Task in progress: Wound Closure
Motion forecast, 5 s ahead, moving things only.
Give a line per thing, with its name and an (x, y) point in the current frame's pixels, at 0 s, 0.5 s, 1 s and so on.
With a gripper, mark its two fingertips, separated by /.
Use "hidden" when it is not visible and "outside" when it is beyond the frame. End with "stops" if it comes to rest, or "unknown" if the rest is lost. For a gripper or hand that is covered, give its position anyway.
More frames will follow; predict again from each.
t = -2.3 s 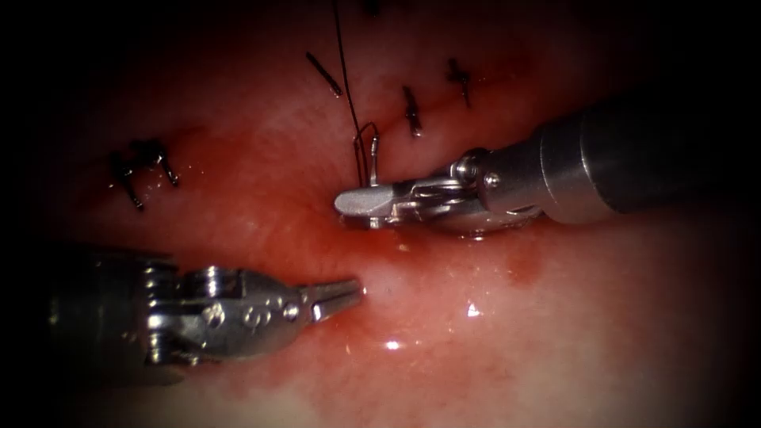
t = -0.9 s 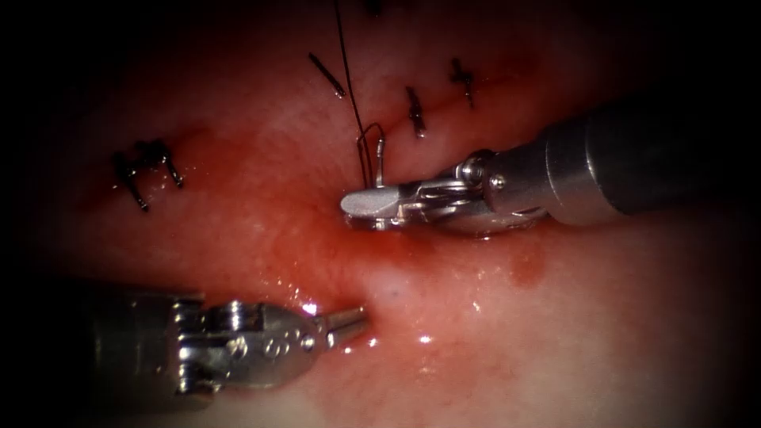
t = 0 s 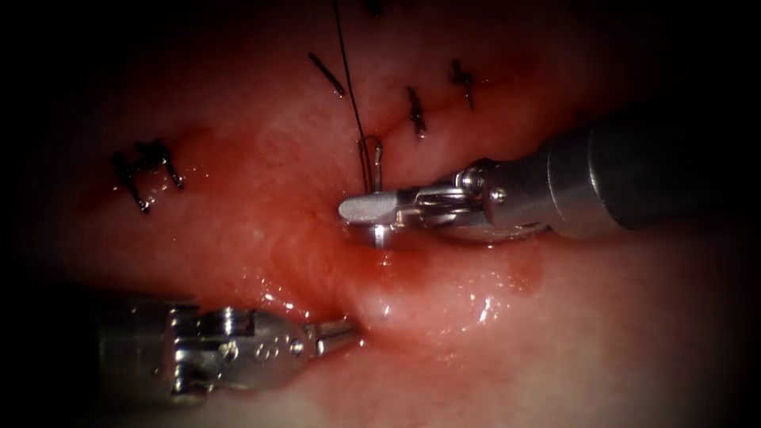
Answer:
curved metal suture needle: (379, 216) (379, 225) (379, 233) (378, 241) (370, 246) (373, 245) (373, 231) (381, 194) (384, 173) (377, 169) (370, 165)
black suture thread: (357, 121) (357, 125) (357, 128) (357, 132) (351, 140) (353, 140) (354, 124) (362, 106) (367, 100) (363, 99) (360, 98)
left gripper: (356, 322)/(359, 336) (353, 330)/(356, 344) (351, 337)/(354, 351) (348, 345)/(351, 358) (343, 349)/(345, 361) (343, 344)/(345, 356) (339, 317)/(340, 331) (336, 286)/(338, 298) (337, 274)/(339, 286) stops
right gripper: (339, 210)/(344, 226) (338, 218)/(342, 233) (336, 225)/(341, 239) (335, 233)/(340, 246) (327, 255)/(332, 265) (329, 257)/(334, 265) (326, 249)/(335, 235) (340, 222)/(346, 193) (351, 193)/(355, 160) (349, 175)/(353, 132) (348, 156)/(352, 103)

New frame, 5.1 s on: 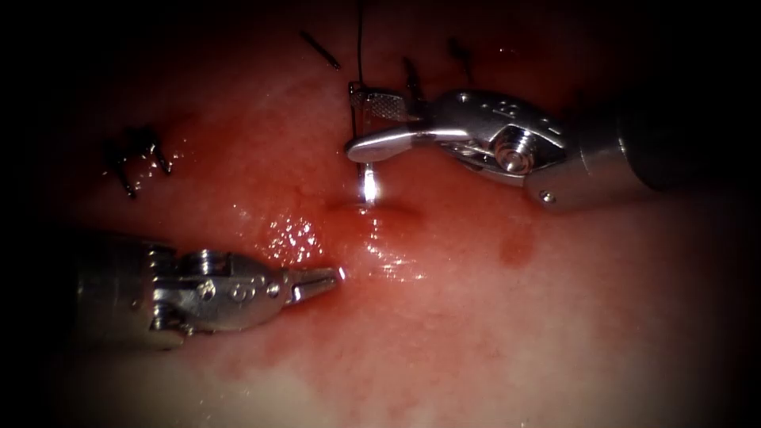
curved metal suture needle: (369, 164) (369, 164) (377, 168) (381, 166) (379, 181) (377, 199) (376, 216) (377, 234) (378, 251) (358, 277) (359, 249)
black suture thread: (359, 97) (360, 97) (363, 98) (371, 98) (371, 110) (370, 121) (369, 131) (369, 139) (369, 146) (348, 152) (349, 140)
left gripper: (338, 271)/(340, 283) (338, 272)/(340, 284) (337, 273)/(339, 286) (337, 278)/(340, 291) (336, 288)/(338, 301) (334, 302)/(337, 316) (332, 317)/(335, 332) (331, 330)/(334, 344) (329, 342)/(333, 355) (321, 348)/(325, 360) (321, 327)/(324, 339)
right gripper: (347, 152)/(352, 97) (334, 136)/(340, 110) (339, 141)/(344, 136) (342, 138)/(346, 142) (341, 161)/(345, 166) (337, 185)/(342, 189) (333, 206)/(338, 210) (332, 221)/(337, 226) (332, 235)/(337, 243) (318, 279)/(324, 285) (339, 270)/(340, 263)

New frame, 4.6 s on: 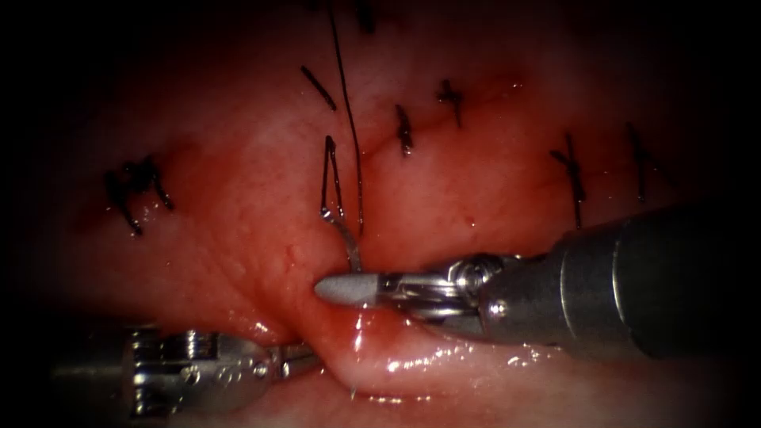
curved metal suture needle: (354, 282) (360, 241) (366, 201) (371, 169) (371, 168) (371, 168) (365, 168) (361, 168) (360, 170) (371, 166) (373, 185)
black suture thread: (344, 153) (351, 137) (358, 121) (364, 108) (364, 107) (364, 107) (362, 106) (360, 104) (356, 102) (363, 105) (364, 115)
left gripper: (320, 350)/(323, 361) (321, 322)/(324, 334) (322, 293)/(324, 306) (322, 271)/(325, 284) (322, 271)/(325, 283) (321, 270)/(323, 283) (321, 269)/(323, 282) (321, 269)/(322, 282) (321, 269)/(322, 282) (323, 269)/(325, 282) (325, 281)/(327, 295)
right gripper: (315, 288)/(321, 294) (344, 266)/(345, 256) (374, 244)/(369, 218) (393, 221)/(385, 184) (372, 192)/(373, 164) (361, 183)/(369, 155) (359, 188)/(365, 154) (354, 187)/(360, 148) (336, 167)/(343, 147) (349, 160)/(353, 158) (351, 180)/(355, 185)

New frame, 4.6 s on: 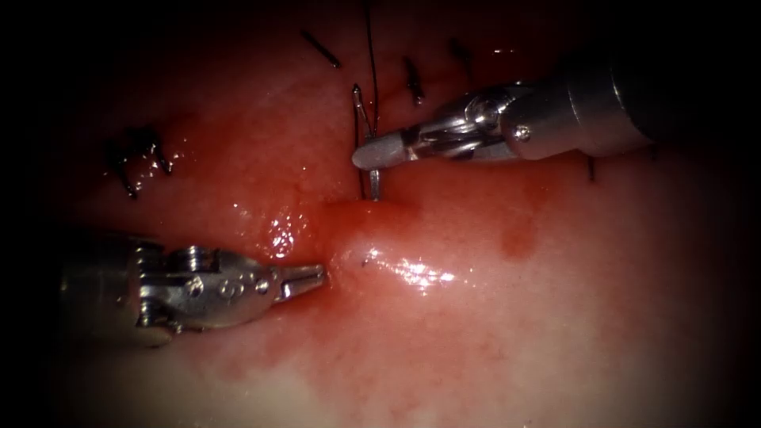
curved metal suture needle: (373, 165) (373, 190) (372, 214) (371, 234) (367, 247) (367, 257) (367, 267) (370, 278) (371, 295) (366, 271) (372, 229)
black suture thread: (365, 106) (364, 118) (363, 130) (361, 140) (360, 144) (360, 149) (359, 154) (359, 159) (363, 160) (370, 153) (370, 133)
left gripper: (323, 269)/(326, 282) (325, 284)/(328, 298) (327, 300)/(329, 314) (323, 311)/(327, 326) (320, 320)/(325, 334) (318, 329)/(323, 343) (317, 336)/(322, 351) (315, 342)/(320, 357) (315, 345)/(320, 358) (316, 315)/(321, 331) (322, 284)/(327, 302)
right gripper: (353, 159)/(357, 160) (351, 185)/(355, 191) (348, 210)/(353, 221) (350, 231)/(354, 246) (347, 246)/(353, 260) (346, 258)/(352, 274) (346, 269)/(352, 285) (347, 278)/(353, 292) (351, 295)/(357, 306) (358, 288)/(369, 267) (395, 295)/(394, 260)

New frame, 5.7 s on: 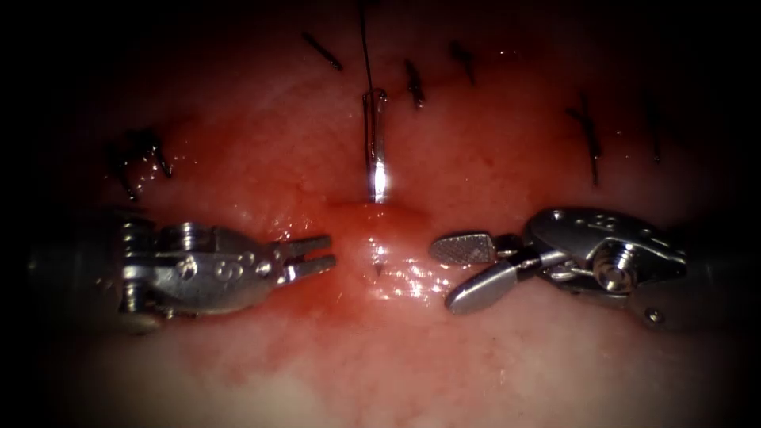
curved metal suture needle: (379, 171) (378, 171) (376, 170) (376, 170) (380, 164) (392, 171) (390, 184) (377, 195) (376, 187) (385, 179) (386, 185)
left gripper: (331, 241)/(335, 262) (340, 224)/(344, 240) (341, 225)/(346, 240) (342, 225)/(347, 240) (342, 222)/(345, 236) (341, 218)/(343, 232) (340, 216)/(342, 229) (340, 214)/(342, 227) (347, 256)/(351, 269) (387, 295)/(392, 311) (404, 306)/(408, 321)
right gripper: (447, 306)/(430, 248) (428, 238)/(414, 181) (378, 177)/(379, 132) (359, 168)/(362, 127) (348, 148)/(352, 136) (359, 151)/(364, 163) (357, 170)/(363, 187) (341, 188)/(347, 206) (337, 186)/(344, 201) (345, 175)/(351, 186) (347, 176)/(353, 188)

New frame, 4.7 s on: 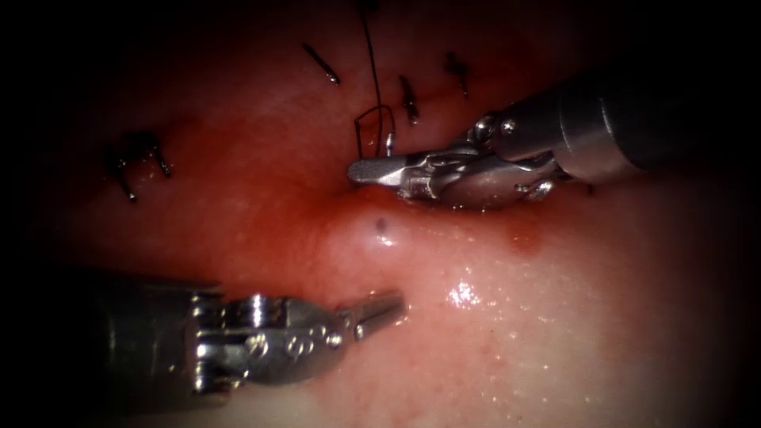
curved metal suture needle: (389, 178) (385, 190) (381, 201) (377, 215) (373, 228) (363, 253) (355, 285) (369, 231) (378, 199) stops
black suture thread: (375, 108) (371, 110) (368, 113) (362, 121) (357, 128) (351, 134) (342, 126) (357, 113) (366, 106) stops
left gripper: (400, 296)/(405, 311) (407, 313)/(409, 327) (411, 328)/(411, 340) (405, 336)/(405, 348) (400, 345)/(400, 356) (394, 349)/(394, 360) (375, 337)/(375, 346) (357, 287)/(358, 299) (369, 246)/(378, 291) (388, 241)/(395, 283) (394, 244)/(398, 268)
right gripper: (350, 171)/(356, 182) (345, 180)/(351, 192) (340, 189)/(346, 203) (335, 200)/(342, 215) (330, 212)/(337, 227) (316, 243)/(323, 250) (303, 240)/(310, 247) (357, 206)/(358, 194) (434, 199)/(429, 175) (448, 254)/(439, 210) (439, 316)/(429, 250)

